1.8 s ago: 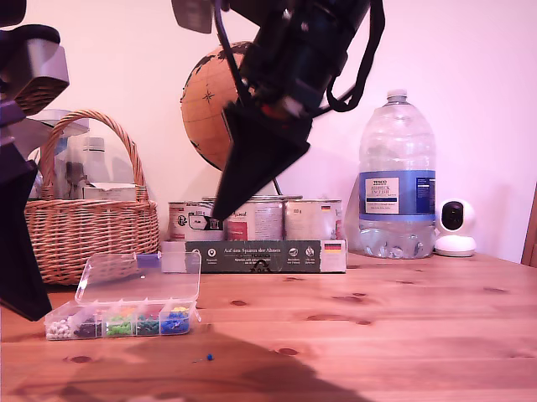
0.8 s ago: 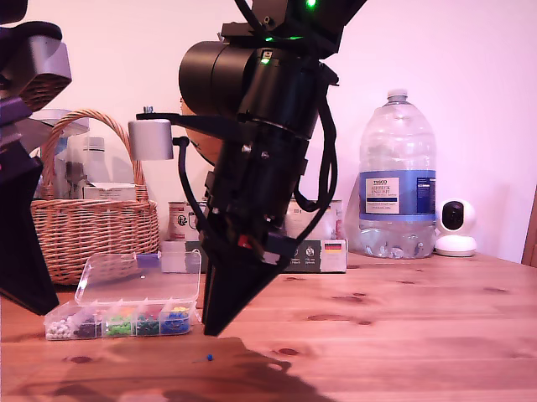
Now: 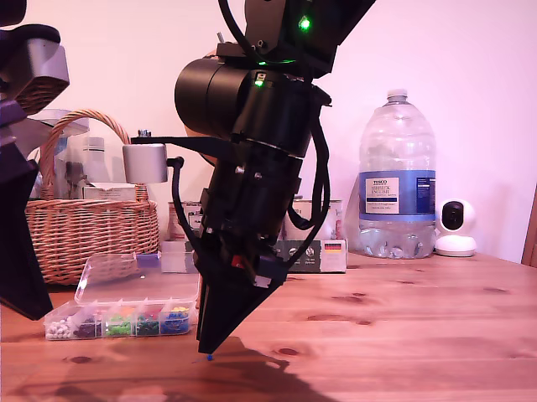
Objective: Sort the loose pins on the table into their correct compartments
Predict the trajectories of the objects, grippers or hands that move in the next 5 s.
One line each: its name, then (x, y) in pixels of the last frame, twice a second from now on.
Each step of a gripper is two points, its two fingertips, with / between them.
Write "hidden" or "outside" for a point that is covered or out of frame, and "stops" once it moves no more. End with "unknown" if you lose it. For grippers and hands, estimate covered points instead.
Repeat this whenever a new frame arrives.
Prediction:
right gripper: (206, 352)/(201, 339) (206, 358)/(202, 345) (206, 364)/(203, 352) (208, 365)/(205, 357) (210, 363)/(208, 358) (206, 356)/(204, 353) (198, 344)/(196, 341) (181, 312)/(179, 309) (168, 281)/(166, 278) (170, 287)/(168, 283) (177, 311)/(175, 307)

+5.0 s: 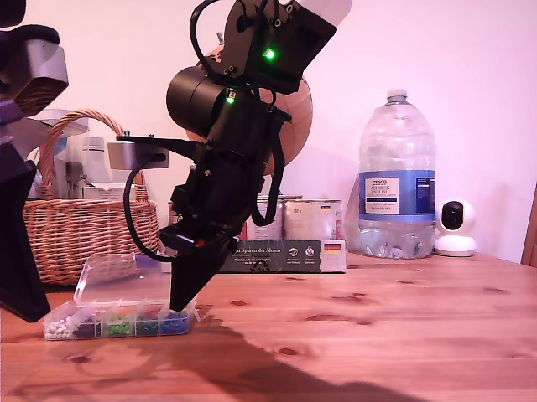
left gripper: (35, 320)/(45, 313) (35, 320)/(45, 313) (35, 320)/(45, 313) (36, 319)/(46, 312) (44, 313)/(55, 306) (92, 266)/(98, 261) (118, 155)/(124, 151) (95, 89)/(100, 83) (60, 52)/(64, 45) (27, 78)/(32, 70) (6, 111)/(13, 102)
right gripper: (177, 311)/(175, 307) (179, 311)/(176, 307) (182, 311)/(179, 307) (184, 306)/(181, 300) (175, 278)/(173, 273) (224, 179)/(221, 174) (238, 57)/(234, 53) (291, 70)/(288, 66) (360, 97)/(357, 92) (426, 68)/(423, 60) (444, 105)/(439, 96)

